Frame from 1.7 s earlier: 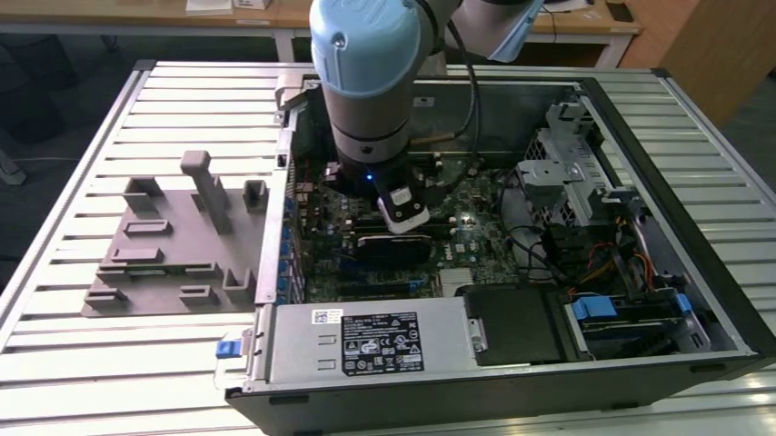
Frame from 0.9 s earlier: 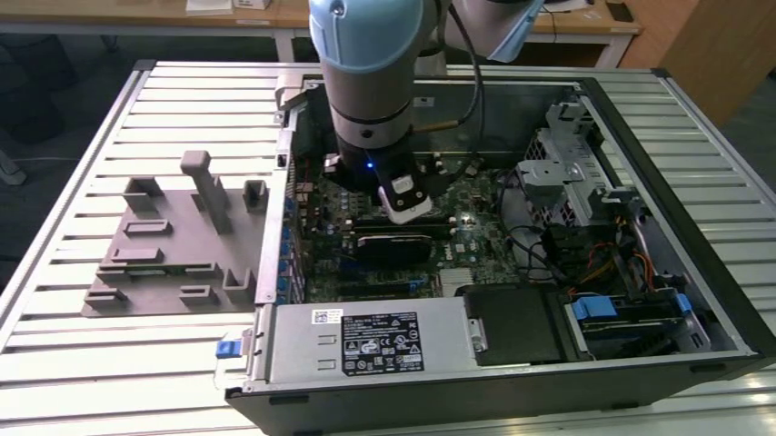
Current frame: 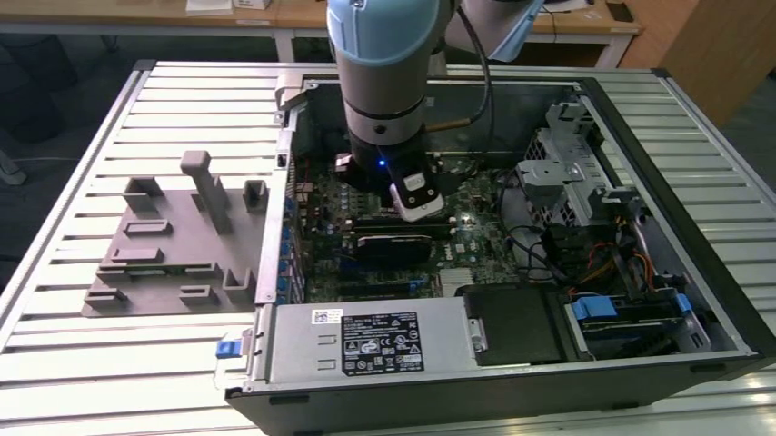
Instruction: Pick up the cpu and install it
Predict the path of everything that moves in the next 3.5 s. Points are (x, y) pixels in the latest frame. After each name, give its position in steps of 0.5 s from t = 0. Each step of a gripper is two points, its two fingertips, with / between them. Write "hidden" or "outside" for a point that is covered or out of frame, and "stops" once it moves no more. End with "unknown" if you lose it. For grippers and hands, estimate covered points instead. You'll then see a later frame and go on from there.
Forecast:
gripper: (387, 206)/(387, 206) (393, 205)/(392, 205) (397, 200)/(396, 200) (402, 198)/(402, 198) (408, 197)/(407, 197) stops

